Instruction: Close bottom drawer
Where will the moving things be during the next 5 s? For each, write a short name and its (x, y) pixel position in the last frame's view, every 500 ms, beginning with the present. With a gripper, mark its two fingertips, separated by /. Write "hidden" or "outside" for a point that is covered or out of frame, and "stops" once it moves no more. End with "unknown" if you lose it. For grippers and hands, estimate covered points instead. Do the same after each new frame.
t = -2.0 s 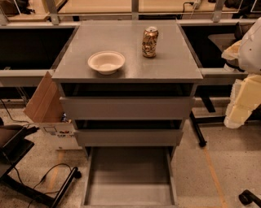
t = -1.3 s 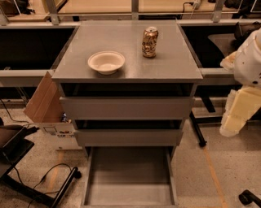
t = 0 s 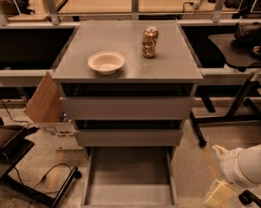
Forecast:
grey bottom drawer: (129, 179) (129, 179) (129, 179) (129, 179) (129, 179) (129, 179) (129, 179) (129, 179) (129, 176) (129, 173) (129, 169)
robot gripper with cream fingers: (213, 147)/(210, 204) (206, 153)/(201, 206) (195, 167)/(190, 206) (186, 181)/(181, 206) (179, 195)/(175, 206) (177, 197)/(173, 206) (171, 206)/(168, 206) outside outside outside (137, 201)/(140, 204)

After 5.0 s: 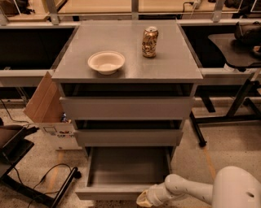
grey bottom drawer: (129, 169) (129, 164) (129, 159) (129, 155) (130, 151) (128, 149) (128, 147) stops
robot gripper with cream fingers: (137, 201)/(140, 204) (135, 192)/(138, 195) (133, 183)/(136, 186) (133, 181)/(136, 184) (135, 174)/(138, 177) (135, 173)/(138, 177) (137, 168)/(141, 171) (138, 165)/(142, 168) (139, 165)/(142, 168) (142, 165)/(145, 169) (147, 157)/(150, 160)

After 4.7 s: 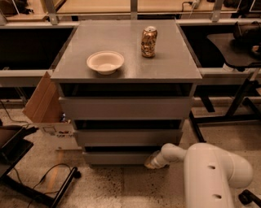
robot gripper with cream fingers: (145, 164)/(148, 167) (149, 153)/(152, 156) (150, 150)/(153, 152) (150, 151)/(153, 153) (149, 154)/(152, 156) (148, 157)/(151, 159) (148, 158)/(151, 161) (149, 161)/(153, 162) (152, 166)/(156, 167) (154, 167)/(157, 168) (160, 169)/(164, 170)

